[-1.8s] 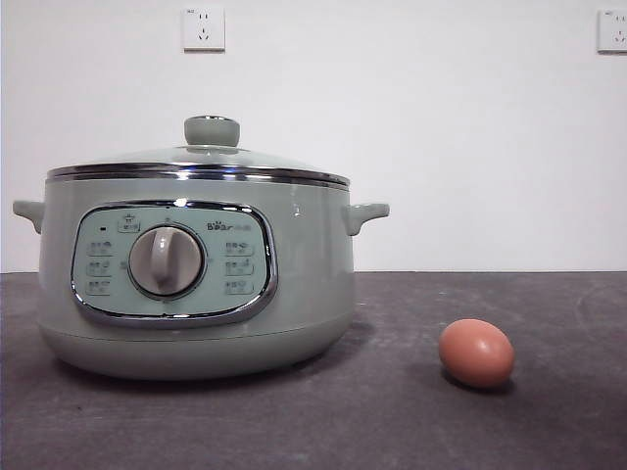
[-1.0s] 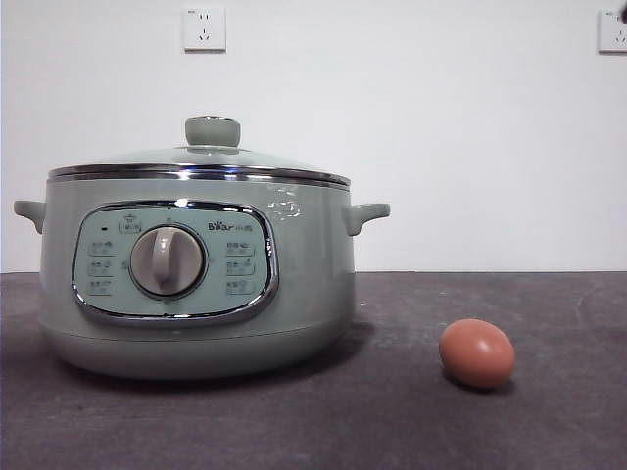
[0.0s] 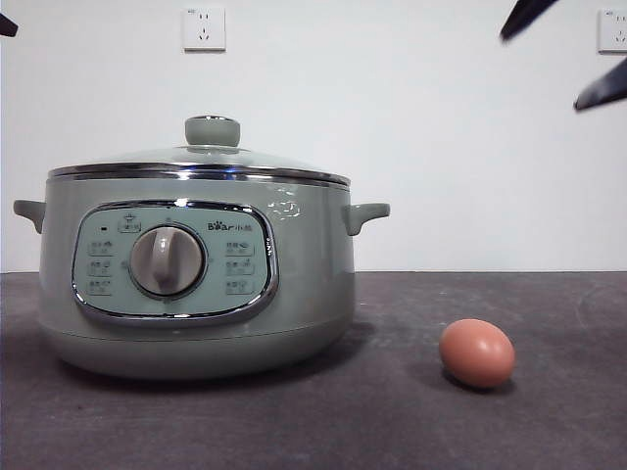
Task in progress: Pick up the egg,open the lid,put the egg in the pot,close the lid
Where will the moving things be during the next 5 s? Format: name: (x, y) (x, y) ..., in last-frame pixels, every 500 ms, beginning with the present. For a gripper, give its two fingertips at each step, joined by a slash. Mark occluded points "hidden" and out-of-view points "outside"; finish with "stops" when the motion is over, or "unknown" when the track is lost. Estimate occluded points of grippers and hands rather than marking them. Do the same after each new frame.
brown egg: (476, 353) (476, 353) (483, 344) (503, 273) (532, 170) (537, 167) (487, 89) (358, 44) (233, 139) hidden hidden
glass pot lid with knob: (200, 159) (200, 159) (200, 159) (200, 159) (200, 159) (200, 159) (173, 85) hidden hidden hidden hidden
left gripper: (16, 31)/(54, 0) (25, 19)/(62, 0) (27, 18)/(64, 0) (72, 35)/(116, 7) (164, 104)/(221, 76) (192, 144)/(246, 137) (160, 57)/(208, 52) outside outside outside outside
right gripper: (503, 38)/(576, 107) (424, 274)/(517, 285) (439, 324)/(516, 323) (462, 287)/(532, 284) (487, 182)/(564, 187) (492, 178)/(569, 184) (445, 93)/(506, 117) (323, 45)/(371, 75) (204, 143)/(252, 154) (176, 234)/(224, 240) (164, 253)/(225, 263)

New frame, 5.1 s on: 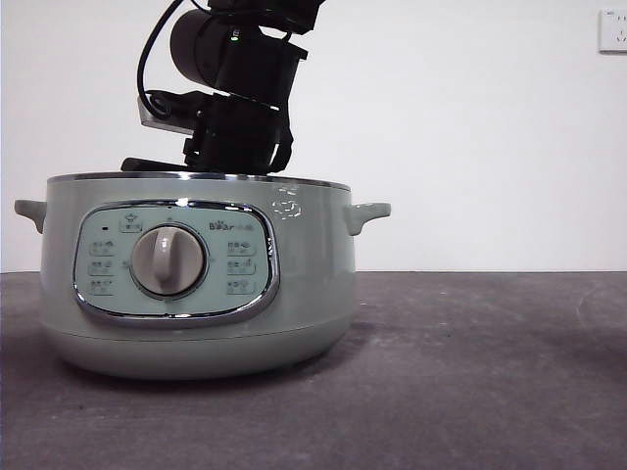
glass pot lid with knob: hidden (110, 32) (143, 87) (182, 139) (199, 157) stops
left gripper: outside outside (160, 87)/(214, 87) (177, 115)/(230, 114) (191, 141)/(244, 139) (188, 143)/(252, 139) outside outside outside outside outside
right gripper: (163, 255)/(225, 264) outside outside outside outside outside outside outside (534, 29)/(543, 39) stops

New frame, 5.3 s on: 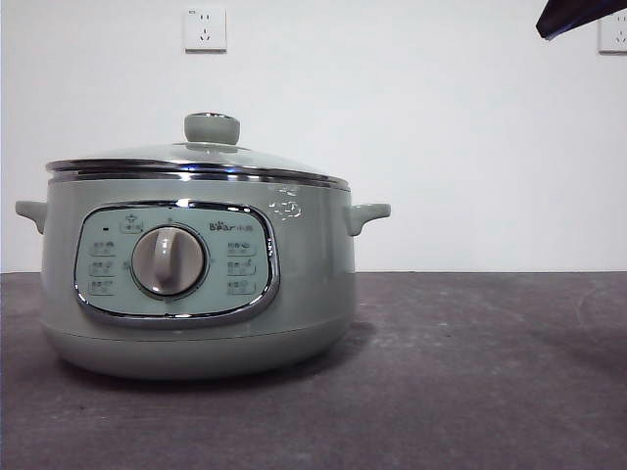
right gripper: (537, 27)/(547, 38) (537, 27)/(547, 38) (552, 17)/(561, 28) (578, 1)/(585, 11) outside outside outside outside outside outside outside

